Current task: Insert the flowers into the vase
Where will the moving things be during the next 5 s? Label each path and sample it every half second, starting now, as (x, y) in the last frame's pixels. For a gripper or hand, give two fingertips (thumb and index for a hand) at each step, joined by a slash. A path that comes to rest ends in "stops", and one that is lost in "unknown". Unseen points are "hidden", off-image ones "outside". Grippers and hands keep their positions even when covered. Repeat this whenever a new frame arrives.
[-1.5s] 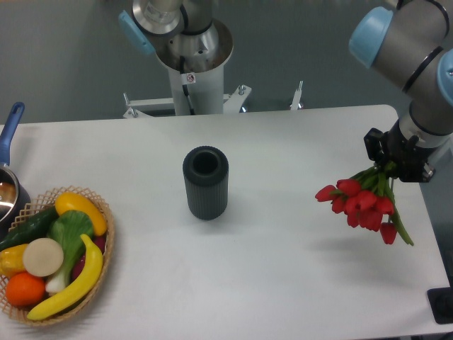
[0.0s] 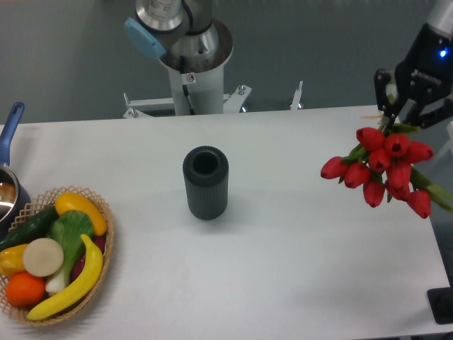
red tulip bouquet: (386, 164) (390, 148) (387, 123) (357, 97) (268, 85) (223, 103) (215, 115) (208, 126) (201, 140) (199, 147) (200, 149)
gripper: (388, 140)/(388, 140) (387, 130)/(387, 130) (376, 108)/(376, 108) (341, 91)/(341, 91) (246, 93)/(246, 93) (219, 112)/(219, 112) (216, 123)/(216, 123) (208, 132)/(208, 132) (214, 146)/(195, 132) (220, 148)/(189, 125) (233, 137)/(195, 112)

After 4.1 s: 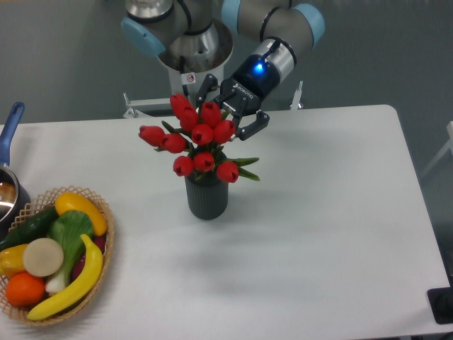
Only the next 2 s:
human hand: outside outside (132, 339)/(147, 318) (182, 237)/(209, 229) (187, 203)/(228, 195)
gripper: (215, 147)/(192, 130) (220, 148)/(189, 125) (237, 134)/(197, 108) (272, 116)/(227, 94) (357, 122)/(305, 110)

